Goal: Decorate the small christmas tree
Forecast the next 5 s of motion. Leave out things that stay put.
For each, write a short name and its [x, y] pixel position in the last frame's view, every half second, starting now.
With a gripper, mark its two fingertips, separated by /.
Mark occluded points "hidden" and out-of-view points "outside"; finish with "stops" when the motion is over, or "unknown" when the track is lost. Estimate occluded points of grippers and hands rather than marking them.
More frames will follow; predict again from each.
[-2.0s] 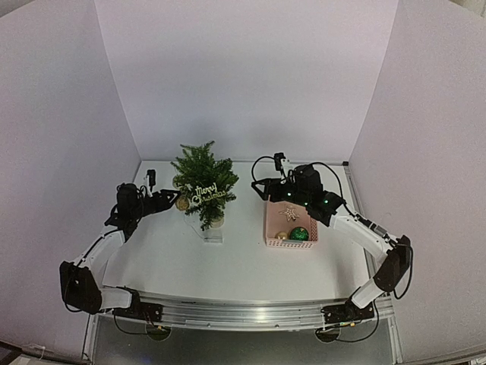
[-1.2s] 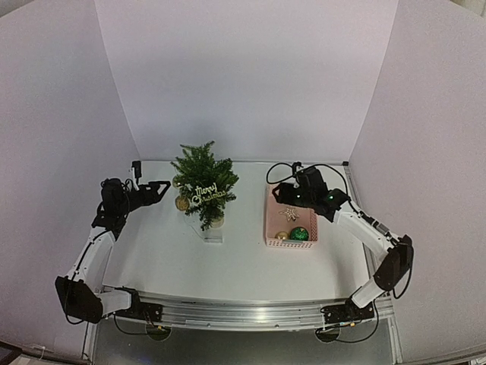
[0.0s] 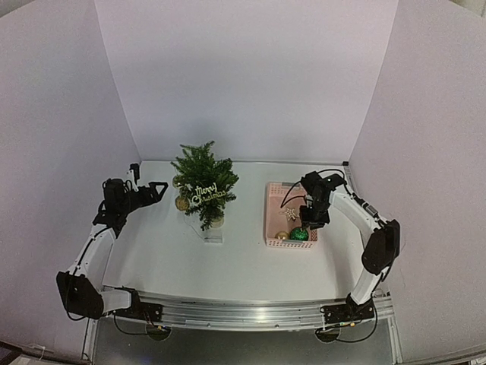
green glitter ball ornament: [299, 235] [299, 235] [299, 235] [299, 235] [299, 235] [299, 234] [297, 232] [292, 228] [270, 230] [255, 228] [251, 215]
smooth gold ball ornament: [282, 237] [282, 237] [282, 237] [282, 237] [281, 237] [281, 237] [281, 237] [283, 236] [287, 235] [290, 231] [291, 227]
left gripper: [169, 184]/[167, 182] [170, 183]/[169, 182] [172, 183]/[171, 181] [173, 182]/[172, 181] [174, 182]/[172, 181] [174, 182]/[172, 180] [174, 182]/[172, 181] [177, 186]/[175, 183] [196, 205]/[196, 190] [211, 217]/[211, 195] [208, 218]/[206, 195]
right gripper: [302, 229]/[305, 227] [301, 229]/[304, 227] [300, 230]/[302, 228] [299, 230]/[301, 229] [298, 228]/[300, 227] [297, 225]/[299, 224] [297, 222]/[299, 221] [294, 218]/[295, 217] [271, 219]/[272, 217] [255, 217]/[256, 215] [251, 204]/[252, 202]

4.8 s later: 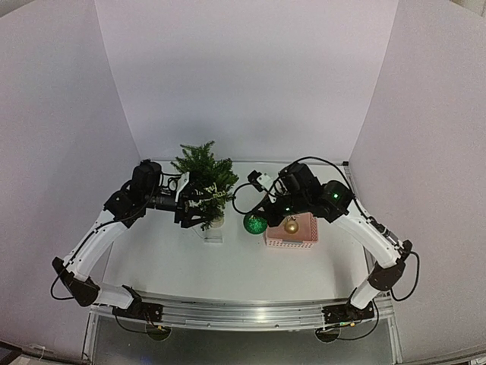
green glitter ball ornament: [255, 223] [247, 206] [245, 192] stops
left gripper: [213, 217]/[213, 195] [203, 220]/[198, 195] [194, 217]/[183, 193] stops
right gripper: [254, 214]/[254, 212] [249, 193]/[249, 191] [248, 175]/[249, 173] [243, 176]/[243, 174] [238, 176]/[239, 174] [237, 179]/[237, 177] stops

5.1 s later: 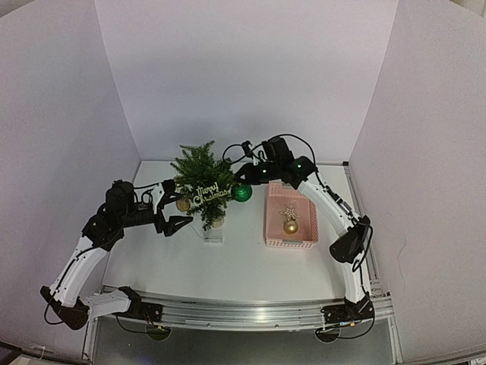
smooth gold ball ornament: [291, 227] [291, 227] [291, 227] [291, 227] [291, 227] [291, 227] [291, 227] [290, 227] [290, 227] [279, 199] [260, 214]
left gripper: [194, 218]/[184, 195] [194, 218]/[184, 195] [194, 218]/[184, 195] [192, 215]/[181, 192] [187, 205]/[172, 185] [185, 195]/[169, 179] [187, 192]/[169, 176] [187, 191]/[169, 176] [188, 190]/[170, 174] [190, 192]/[173, 175] [185, 211]/[172, 190]
right gripper: [233, 179]/[234, 176] [233, 178]/[234, 176] [233, 177]/[234, 174] [243, 167]/[244, 164] [271, 194]/[273, 187] [282, 222]/[287, 214] [283, 229]/[293, 222] [285, 228]/[293, 223] [286, 227]/[293, 222] [274, 200]/[276, 194] [257, 215]/[262, 208]

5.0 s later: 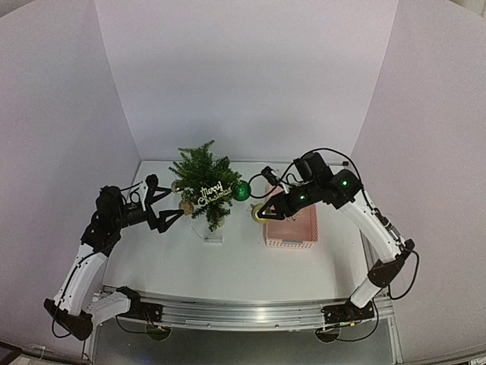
smooth gold ball ornament: [260, 214] [247, 191] [248, 176] [245, 176] [244, 180] [244, 177] [244, 179] [247, 183] [247, 186] [245, 192] [238, 196]
left gripper: [185, 211]/[172, 190] [177, 228]/[164, 214] [178, 233]/[164, 223] stops
right gripper: [257, 215]/[262, 208] [242, 192]/[247, 186] [242, 177]/[248, 171] [240, 177]/[246, 171] [238, 181]/[244, 175] [239, 178]/[245, 172] [239, 181]/[245, 174] [242, 184]/[247, 178] [242, 187]/[247, 181] [240, 193]/[246, 186] [240, 197]/[247, 184]

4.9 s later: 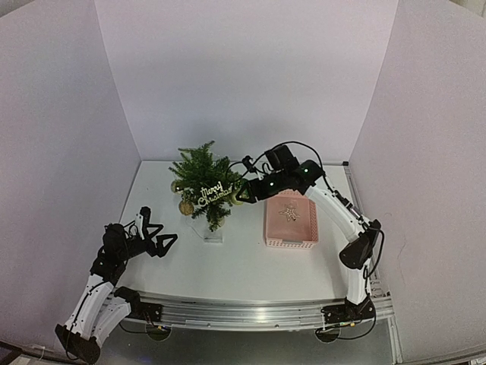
gold star topper: [289, 213] [289, 213] [289, 213] [289, 213] [289, 213] [289, 213] [291, 204] [275, 165] [215, 165] [182, 177] [178, 179]
left gripper: [178, 236]/[163, 226] [178, 234]/[164, 226] [176, 226]/[160, 221] [175, 222]/[159, 218] [176, 221]/[160, 217] [176, 221]/[160, 217] [175, 220]/[159, 216] [169, 206]/[154, 197] [170, 192]/[159, 179] [179, 193]/[173, 178] [177, 188]/[173, 176]
right gripper: [236, 198]/[243, 186] [262, 185]/[269, 174] [281, 195]/[285, 184] [287, 212]/[289, 203] [289, 217]/[290, 208] [289, 218]/[290, 212] [289, 210]/[291, 206] [272, 175]/[274, 172] [214, 178]/[216, 176] [183, 189]/[187, 187] [180, 191]/[183, 189]

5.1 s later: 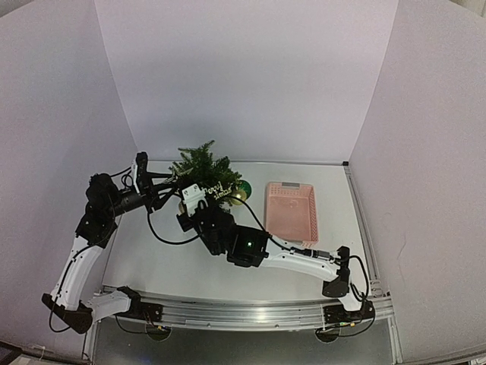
gold star topper: [177, 179] [176, 177] [186, 163] [192, 159] [197, 155] [203, 151] [204, 153] [205, 162] [202, 180] [201, 183] [202, 188]
left gripper: [177, 187]/[173, 176] [175, 184]/[173, 180] [182, 168]/[180, 165] [187, 163]/[186, 160] [193, 159]/[192, 156] [199, 154]/[199, 151] [201, 155]/[200, 152] [199, 164]/[200, 151] [195, 182]/[195, 164] [196, 186]/[194, 176] [197, 186]/[196, 183]
right gripper: [180, 192]/[183, 189] [179, 190]/[183, 187] [175, 201]/[189, 191] [185, 189]/[197, 179] [197, 175]/[205, 166] [210, 160]/[214, 152] [210, 158]/[212, 153] [214, 166]/[215, 163] [211, 183]/[211, 180] [210, 186]/[211, 183] [210, 188]/[210, 185]

